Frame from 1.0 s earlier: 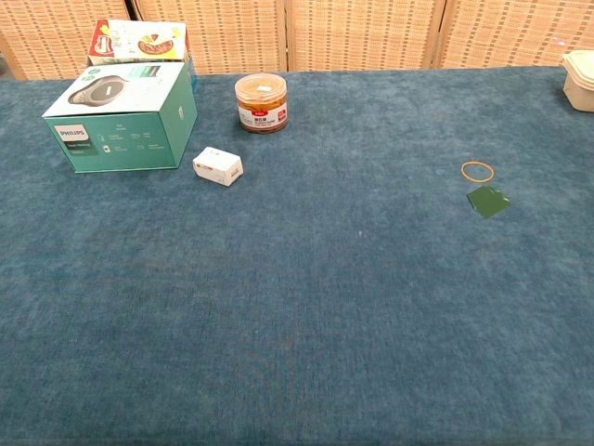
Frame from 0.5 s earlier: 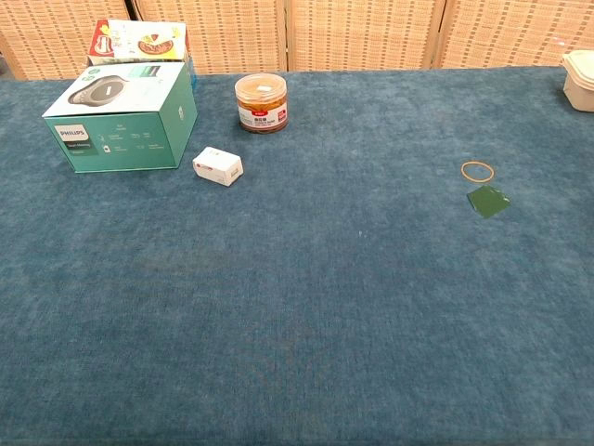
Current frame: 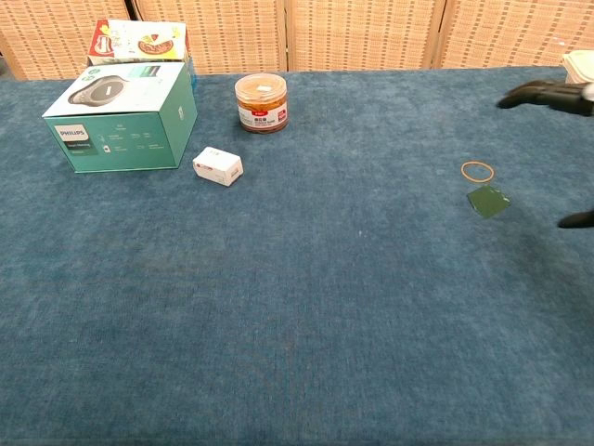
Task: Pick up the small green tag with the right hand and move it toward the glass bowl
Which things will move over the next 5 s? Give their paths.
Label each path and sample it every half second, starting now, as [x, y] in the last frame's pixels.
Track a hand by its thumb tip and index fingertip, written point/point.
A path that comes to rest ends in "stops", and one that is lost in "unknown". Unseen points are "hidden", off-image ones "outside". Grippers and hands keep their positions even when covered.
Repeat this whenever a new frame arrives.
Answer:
right robot hand: [560, 224]/[498, 105] [481, 207]/[429, 111] [463, 221]/[415, 129] [463, 221]/[415, 134] [470, 219]/[423, 133] [475, 213]/[431, 131] [481, 208]/[442, 134] [481, 208]/[455, 168] [480, 209]/[462, 180] [479, 208]/[467, 185] [480, 207]/[471, 188]

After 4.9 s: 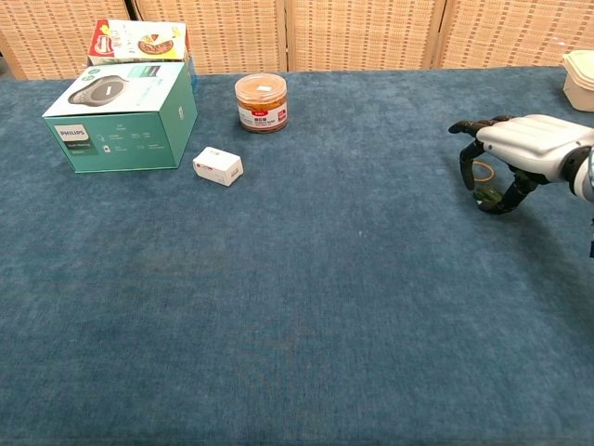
small green tag: [489, 196] [489, 196] [490, 196] [491, 194] [493, 192] [494, 189] [495, 187] [501, 182] [515, 168] [538, 136] [552, 110]
right robot hand: [480, 207]/[471, 188] [480, 206]/[477, 190] [481, 206]/[479, 190] [482, 203]/[482, 188] [484, 200]/[484, 184] [489, 191]/[489, 179] [496, 182]/[497, 173] [507, 173]/[509, 166] [523, 157]/[526, 152] [546, 125]/[548, 119] [562, 98]/[562, 93]

